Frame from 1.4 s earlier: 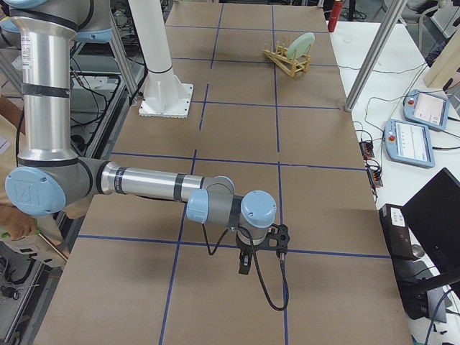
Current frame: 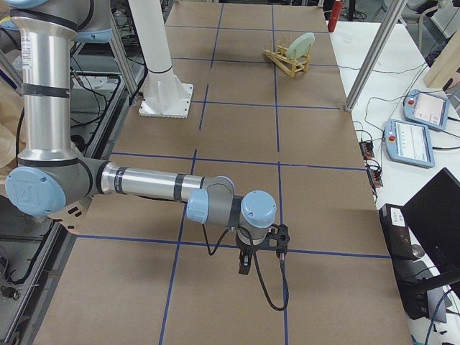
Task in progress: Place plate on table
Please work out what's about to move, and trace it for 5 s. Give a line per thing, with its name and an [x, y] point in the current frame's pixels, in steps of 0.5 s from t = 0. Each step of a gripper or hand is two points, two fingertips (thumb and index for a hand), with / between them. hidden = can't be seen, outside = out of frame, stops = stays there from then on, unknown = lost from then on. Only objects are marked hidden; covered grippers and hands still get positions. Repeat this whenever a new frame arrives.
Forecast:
pale green plate: [300, 46] [300, 46] [300, 46] [300, 46] [300, 46] [300, 46] [300, 46] [300, 46] [300, 46] [297, 41] [288, 23]
right gripper: outside outside outside outside outside [302, 27]/[313, 21] [304, 33]/[315, 28] [306, 35]/[313, 32] [307, 36]/[311, 35] [305, 30]/[307, 28] [296, 12]/[298, 11]
human hand: outside [92, 152]/[94, 158] [91, 142]/[90, 149] [92, 135]/[89, 141] [94, 134]/[91, 140] [95, 138]/[92, 145] [96, 154]/[92, 160] outside outside outside outside

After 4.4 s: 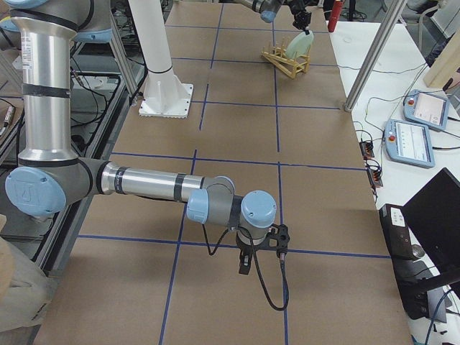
pale green plate: [299, 45] [291, 23] [271, 41] [250, 64] [237, 78] stops
right gripper: [306, 34]/[308, 33] [299, 11]/[301, 10] [280, 35]/[282, 34] [260, 65]/[261, 63] [249, 83]/[248, 80] [260, 69]/[260, 66] [287, 31]/[289, 28] outside outside outside outside

